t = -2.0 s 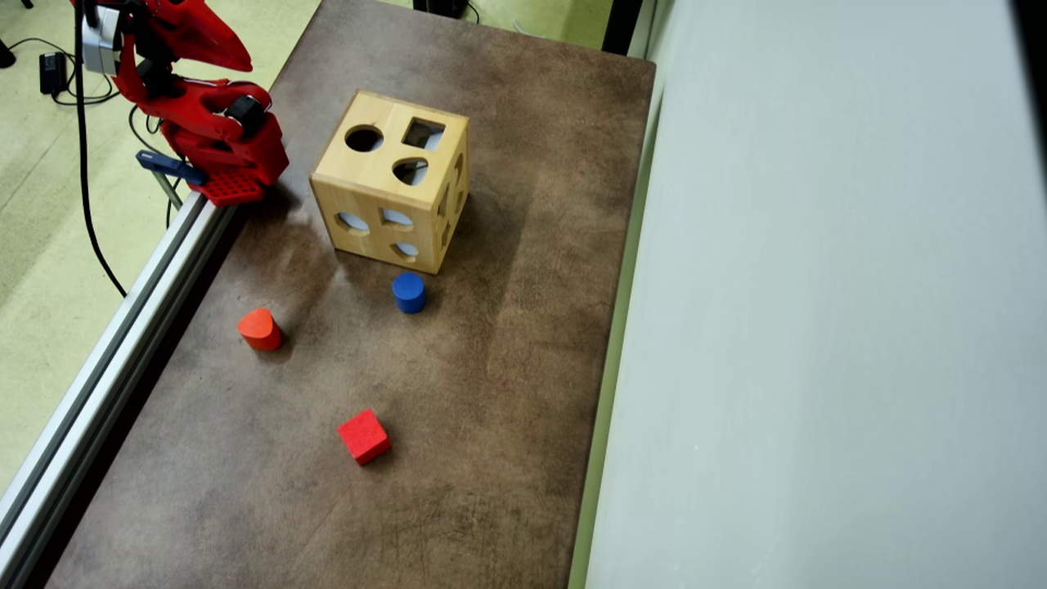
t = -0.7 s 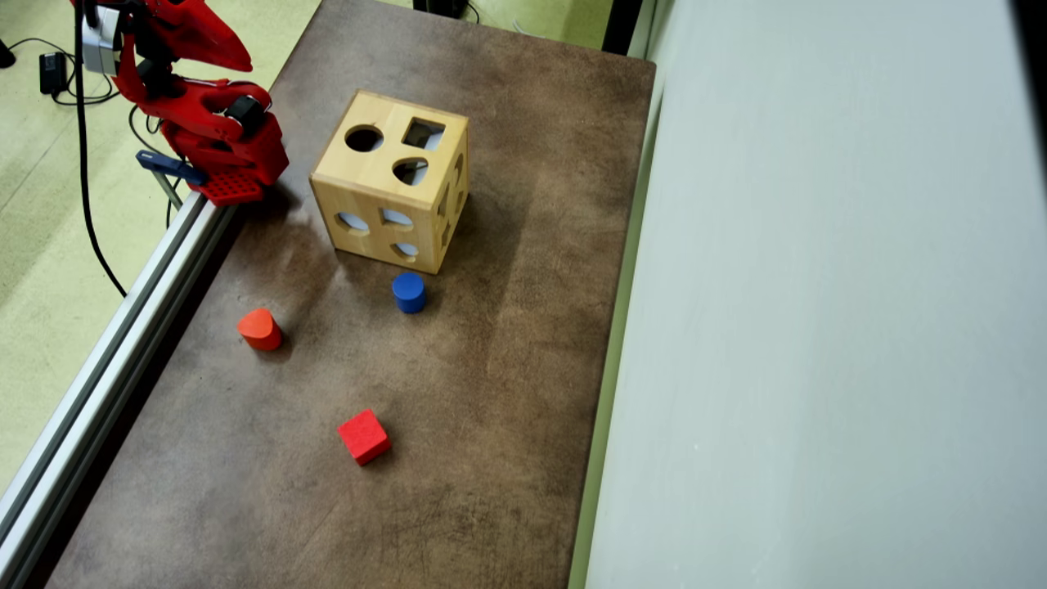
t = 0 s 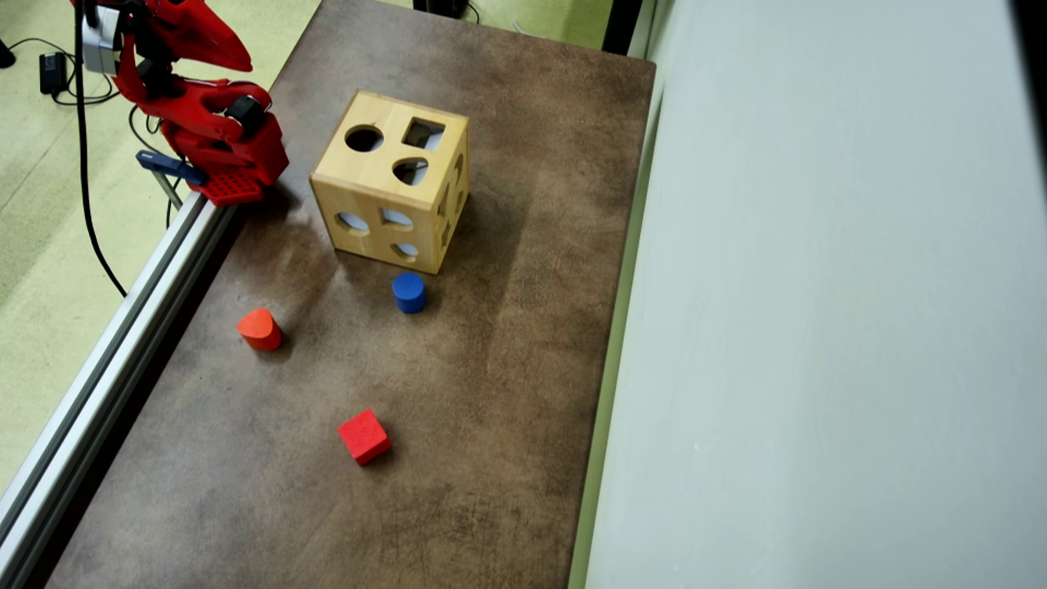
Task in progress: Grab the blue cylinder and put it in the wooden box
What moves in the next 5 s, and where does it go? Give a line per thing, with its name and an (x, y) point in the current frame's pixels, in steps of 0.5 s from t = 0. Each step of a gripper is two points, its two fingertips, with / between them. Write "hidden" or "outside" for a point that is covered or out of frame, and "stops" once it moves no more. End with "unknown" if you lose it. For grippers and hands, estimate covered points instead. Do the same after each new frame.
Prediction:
gripper: (260, 74)/(261, 73) (291, 103)/(292, 102) (346, 186)/(347, 186) (344, 285)/(345, 286) (393, 269)/(395, 269) (401, 264)/(426, 269) (385, 259)/(412, 266) (375, 268)/(411, 281) (371, 276)/(405, 289) (378, 286)/(405, 296) (382, 290)/(402, 297)

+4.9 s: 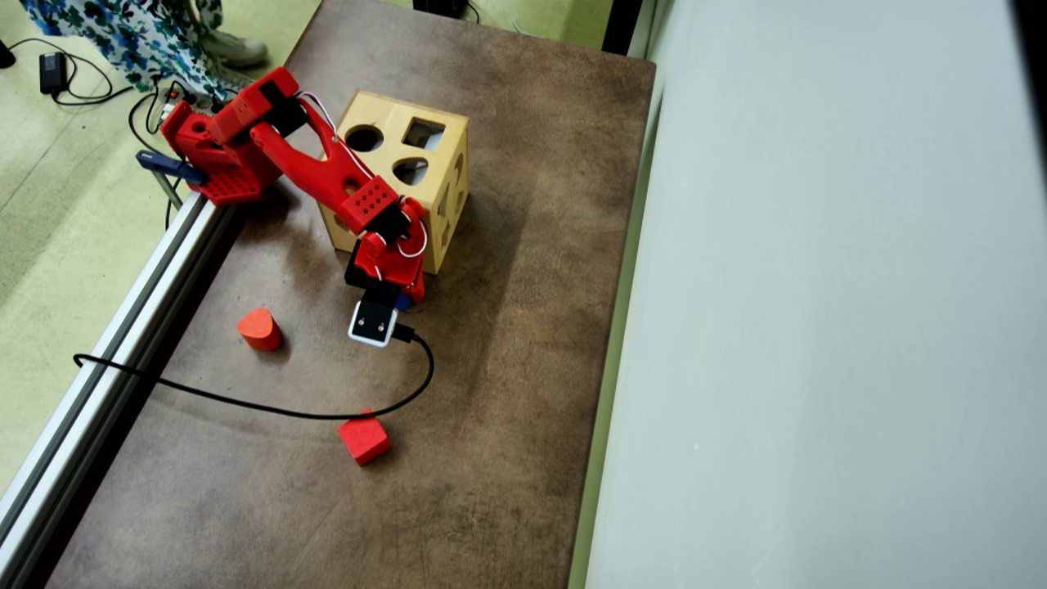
blue cylinder: (401, 291) (396, 257) (344, 194) (324, 160) (334, 147) (326, 128) (341, 128) (357, 129) stops
gripper: (382, 290)/(402, 297) (383, 261)/(405, 266) (324, 168)/(346, 168) (304, 167)/(327, 172) (316, 152)/(340, 152) (315, 139)/(338, 135) (328, 136)/(351, 135) (340, 133)/(363, 132) (345, 132)/(367, 132) stops

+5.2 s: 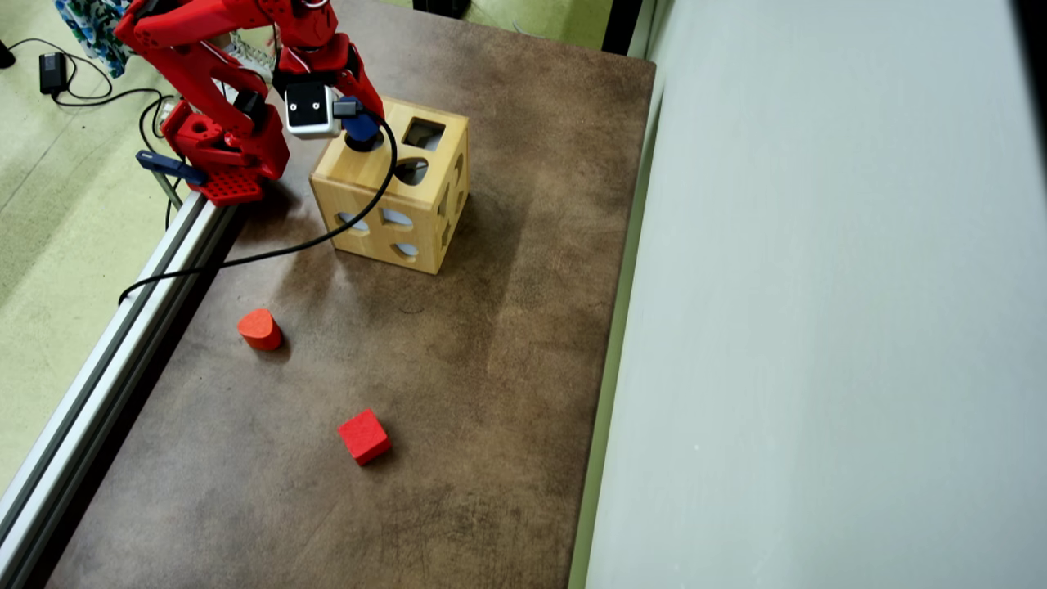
gripper: (346, 128)/(369, 126) (346, 128)/(369, 126) (347, 127)/(371, 126) (347, 127)/(376, 125) (347, 125)/(363, 124) (347, 123)/(362, 121) (348, 127)/(362, 126) (349, 115)/(364, 113) (331, 69)/(340, 60) (289, 72)/(294, 63) (276, 76)/(279, 67)

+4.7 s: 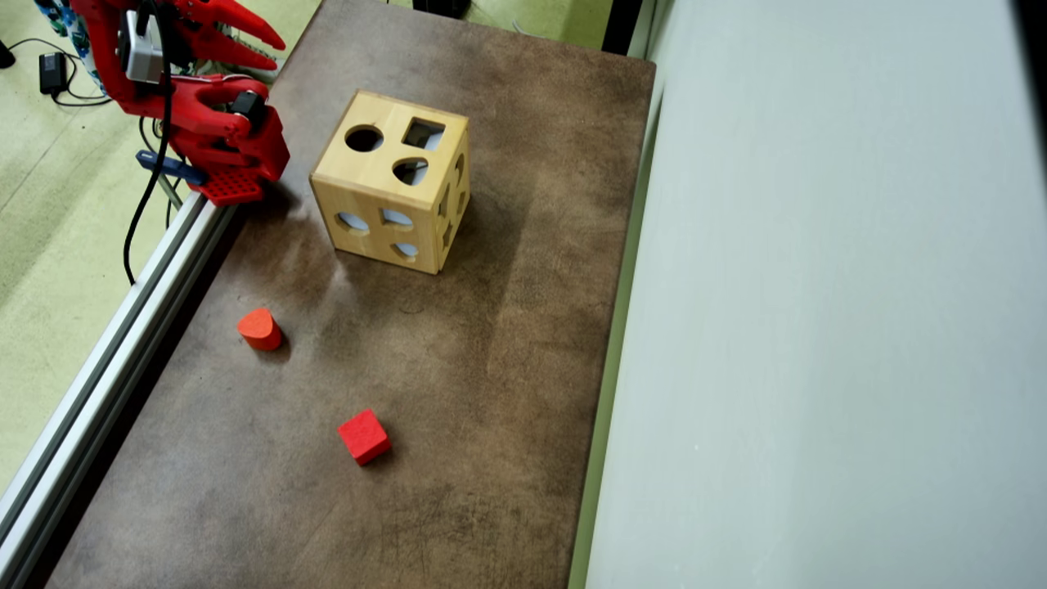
gripper: (286, 72)/(291, 62) (270, 73)/(271, 70) stops

